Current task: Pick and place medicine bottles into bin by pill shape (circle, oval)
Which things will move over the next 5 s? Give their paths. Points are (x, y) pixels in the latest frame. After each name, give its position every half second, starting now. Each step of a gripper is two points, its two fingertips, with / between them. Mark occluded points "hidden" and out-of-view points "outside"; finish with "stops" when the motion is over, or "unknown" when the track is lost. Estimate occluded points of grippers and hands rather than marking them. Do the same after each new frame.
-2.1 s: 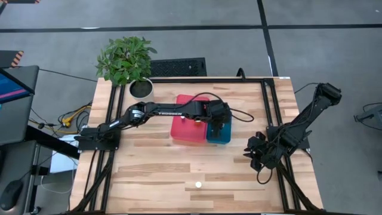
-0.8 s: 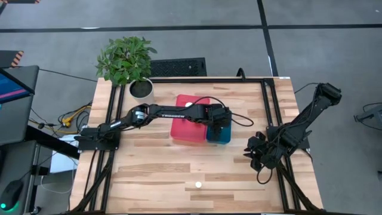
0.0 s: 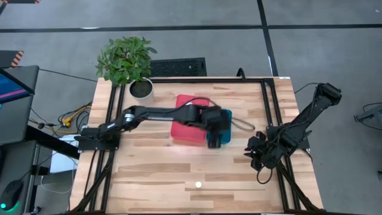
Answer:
robot's left gripper: (223, 126)/(223, 134) (206, 167)/(204, 178) (202, 177)/(200, 188) (202, 180)/(199, 190) (201, 179)/(199, 189) (200, 183)/(199, 188) (204, 177)/(204, 182) (217, 131)/(218, 136) stops

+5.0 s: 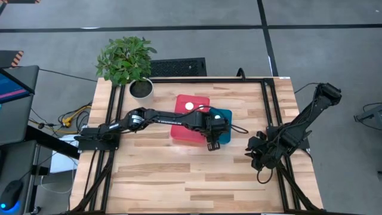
robot's left gripper: (215, 132)/(215, 136) (214, 130)/(215, 134) (214, 130)/(216, 133) (213, 133)/(215, 136) (213, 131)/(216, 138) (212, 131)/(215, 138) (218, 129)/(222, 137) (198, 104)/(199, 115) (156, 101)/(155, 112) (157, 123)/(155, 131) (152, 126)/(149, 133)
robot's right gripper: (245, 155)/(245, 151) (244, 155)/(245, 151) (244, 155)/(246, 151) (244, 155)/(245, 151) (244, 155)/(245, 150) (244, 155)/(245, 151) (244, 156)/(245, 151) (253, 137)/(252, 132) (279, 108)/(276, 104) (272, 114)/(270, 110) (258, 137)/(255, 132)

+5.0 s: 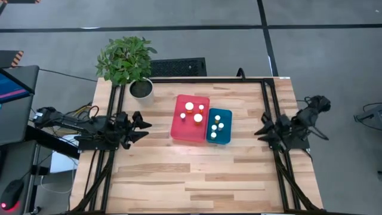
robot's left gripper: (152, 126)/(149, 133) (154, 129)/(152, 136) (152, 137)/(149, 144) (149, 125)/(148, 133) stops
robot's right gripper: (258, 137)/(255, 132) (246, 144)/(243, 140) (242, 136)/(240, 131) (242, 122)/(241, 117) (240, 128)/(238, 124) (239, 132)/(238, 128) (238, 129)/(237, 125) stops

